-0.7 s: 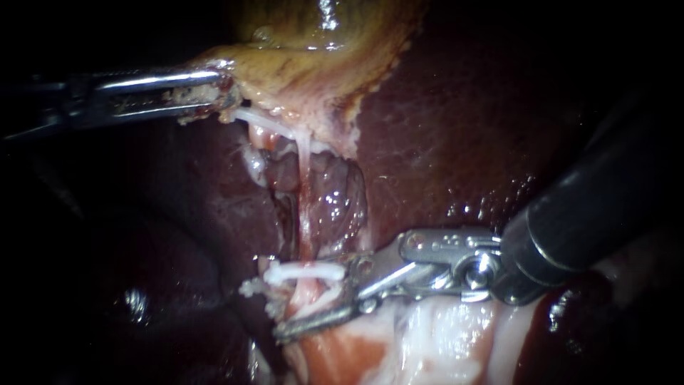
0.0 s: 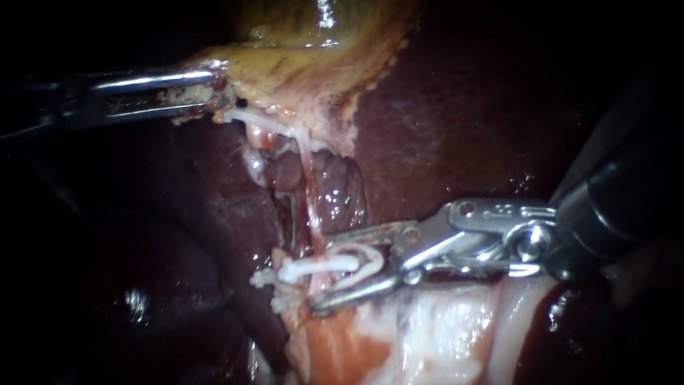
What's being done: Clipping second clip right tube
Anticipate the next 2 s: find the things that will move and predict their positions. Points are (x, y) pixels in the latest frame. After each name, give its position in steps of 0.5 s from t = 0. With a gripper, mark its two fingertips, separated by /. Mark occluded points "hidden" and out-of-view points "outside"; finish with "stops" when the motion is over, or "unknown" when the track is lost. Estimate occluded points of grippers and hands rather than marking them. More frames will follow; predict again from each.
white surgical clip: (349, 267) (359, 244) (316, 258) (307, 276) (303, 291)
right gripper: (316, 245)/(312, 309) (323, 221)/(321, 281) (279, 234)/(274, 294) (265, 251)/(264, 315) (258, 265)/(261, 333)

